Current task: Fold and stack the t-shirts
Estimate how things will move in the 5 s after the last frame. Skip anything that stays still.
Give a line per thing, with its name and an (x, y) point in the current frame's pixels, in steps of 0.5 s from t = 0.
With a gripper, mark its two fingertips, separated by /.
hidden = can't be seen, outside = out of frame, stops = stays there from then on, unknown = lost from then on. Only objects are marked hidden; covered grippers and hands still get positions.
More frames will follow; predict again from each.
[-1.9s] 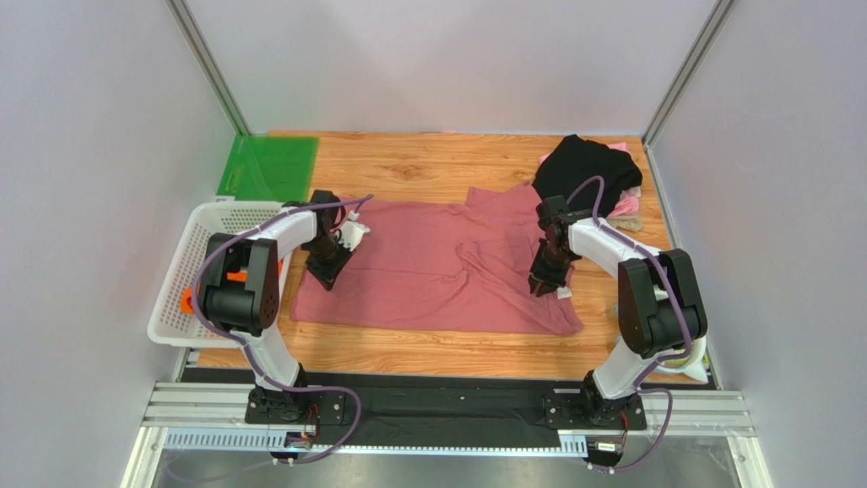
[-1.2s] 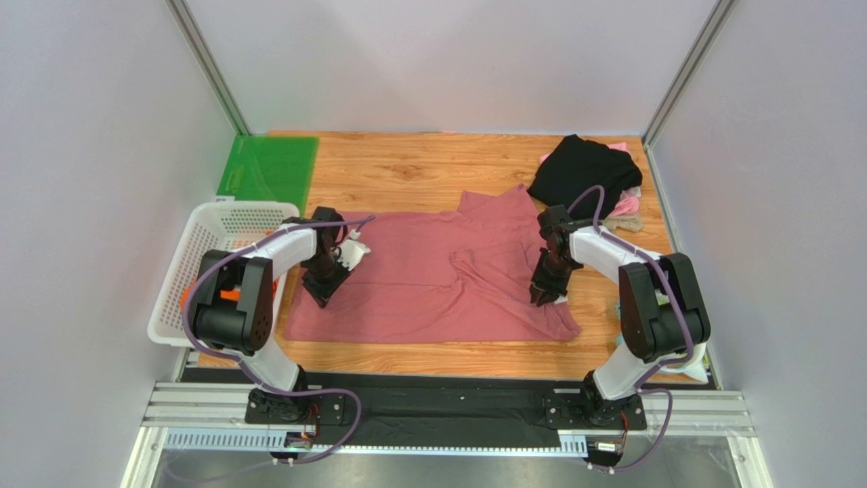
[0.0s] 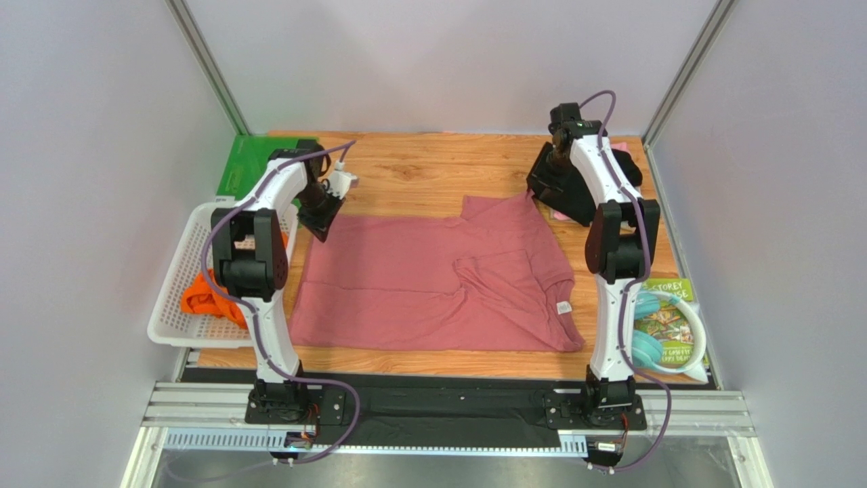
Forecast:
dusty pink t-shirt: (439, 278) (439, 278) (439, 278) (439, 278) (439, 278) (439, 278) (439, 278) (439, 275) (439, 259) stops
robot's left gripper: (325, 240)/(325, 240) (326, 230)/(326, 230) (325, 235)/(325, 235) (317, 222)/(322, 223) (315, 221)/(330, 225) (318, 218)/(327, 220) (329, 220)/(329, 220) (329, 220)/(329, 220) (326, 197)/(326, 197) (325, 198)/(325, 198) (316, 203)/(316, 203)
robot's right gripper: (531, 190)/(543, 197) (530, 196)/(540, 202) (524, 191)/(532, 197) (521, 192)/(529, 199) (519, 191)/(527, 197) (521, 192)/(525, 196) (522, 194)/(522, 194) (522, 194)/(522, 194) (532, 163)/(532, 163) (533, 168)/(533, 168) (542, 173)/(542, 173)

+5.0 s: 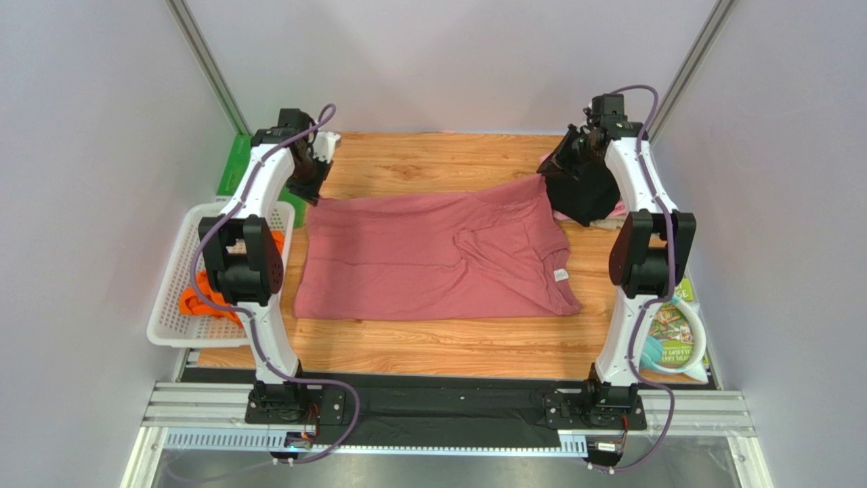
dusty pink t-shirt: (438, 253) (438, 260) (436, 266) (436, 276) stops
robot's left gripper: (316, 203)/(316, 203) (315, 210)/(315, 210) (312, 213)/(312, 213) (312, 244)/(312, 244) (312, 268)/(313, 269) (306, 213)/(322, 220) (334, 254)/(343, 259) (331, 278)/(339, 282) (319, 250)/(329, 255) (323, 264)/(331, 268) (323, 287)/(330, 290)
robot's right gripper: (542, 173)/(542, 173) (548, 197)/(548, 197) (553, 210)/(553, 210) (539, 275)/(539, 275) (535, 297)/(549, 305) (531, 218)/(545, 226) (519, 234)/(530, 241) (518, 235)/(528, 241) (520, 243)/(529, 249) (520, 232)/(530, 238) (503, 239)/(513, 245)

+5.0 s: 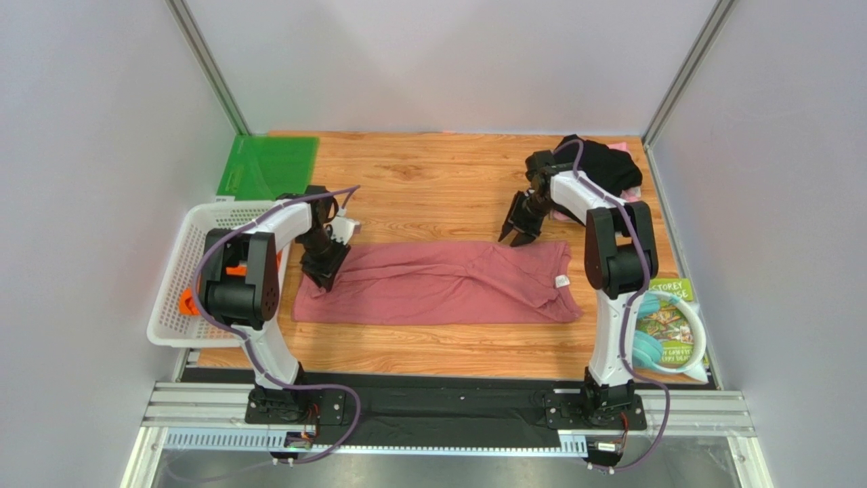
robot's left gripper: (323, 287)/(330, 290) (324, 286)/(330, 289) (324, 286)/(330, 289) (323, 286)/(329, 289) (323, 285)/(329, 288) (322, 284)/(329, 287) (322, 280)/(328, 283) (321, 278)/(328, 282) (321, 262)/(328, 265) (337, 268)/(343, 272) (327, 294)/(334, 298)
robot's right gripper: (501, 240)/(511, 246) (498, 245)/(508, 250) (493, 245)/(505, 251) (484, 241)/(495, 246) (485, 249)/(495, 254) (490, 252)/(490, 252) (494, 254)/(494, 254) (491, 316)/(506, 321) (518, 240)/(530, 246) (518, 274)/(527, 279) (518, 272)/(526, 276)

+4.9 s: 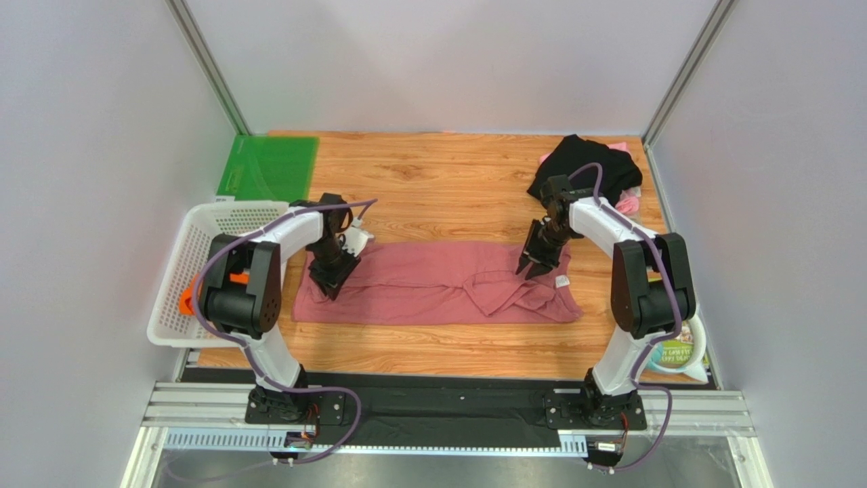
robot's left gripper: (329, 295)/(335, 299) (321, 299)/(327, 303) (315, 300)/(320, 304) (305, 297)/(311, 302) (309, 279)/(319, 286) (315, 296)/(324, 302) (315, 297)/(321, 301) (311, 296)/(311, 296) (302, 293)/(302, 293) (323, 262)/(332, 269) (340, 273)/(348, 279)
robot's right gripper: (518, 273)/(526, 277) (522, 272)/(530, 276) (534, 262)/(542, 268) (532, 264)/(540, 269) (534, 263)/(541, 269) stops

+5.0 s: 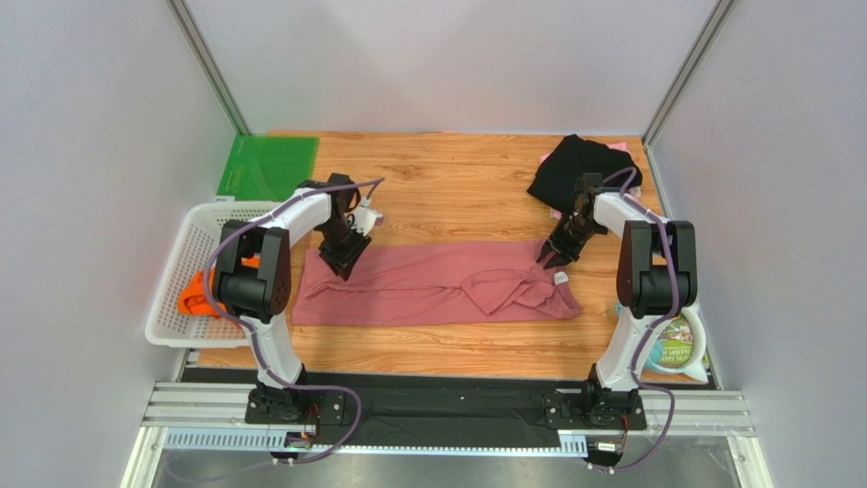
robot's left gripper: (340, 274)/(348, 279) (330, 309)/(338, 314) (347, 231)/(356, 236) (351, 266)/(358, 270) (349, 271)/(356, 274) stops
robot's right gripper: (539, 261)/(546, 266) (539, 261)/(546, 266) (538, 260)/(545, 266) (542, 249)/(553, 257) (541, 291)/(551, 298) (544, 278)/(551, 283) (543, 277)/(543, 277) (529, 328)/(543, 337) (491, 299)/(503, 305) (481, 304)/(490, 308) (478, 306)/(492, 312)

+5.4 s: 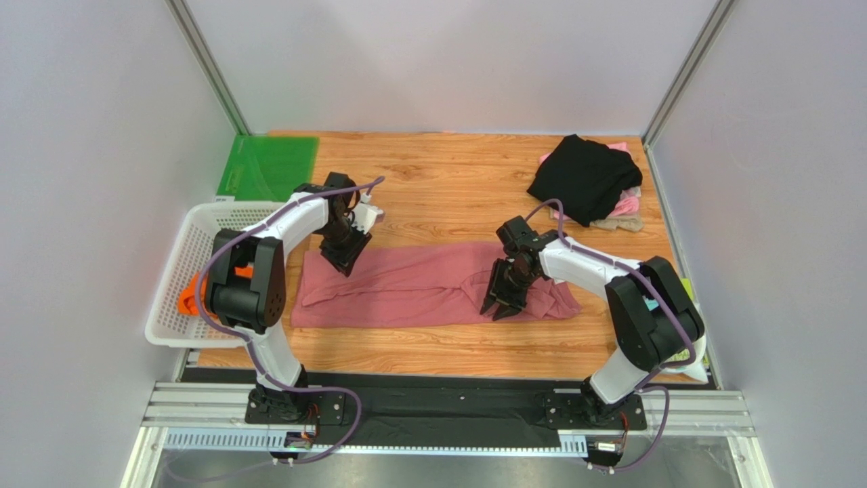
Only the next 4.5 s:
robot's left gripper: (343, 270)/(349, 275) (343, 271)/(349, 276) (342, 272)/(348, 277) (341, 272)/(348, 277) (341, 270)/(348, 275) (340, 270)/(347, 274) (340, 270)/(347, 274) (330, 279)/(337, 283) (325, 266)/(332, 270) (352, 246)/(360, 252)
robot's right gripper: (482, 313)/(493, 318) (484, 312)/(489, 314) (483, 311)/(487, 312) (478, 317)/(478, 317) (461, 336)/(463, 336) (485, 283)/(502, 289) (510, 277)/(522, 285) (524, 274)/(535, 283) (526, 265)/(539, 273) (532, 269)/(546, 277)

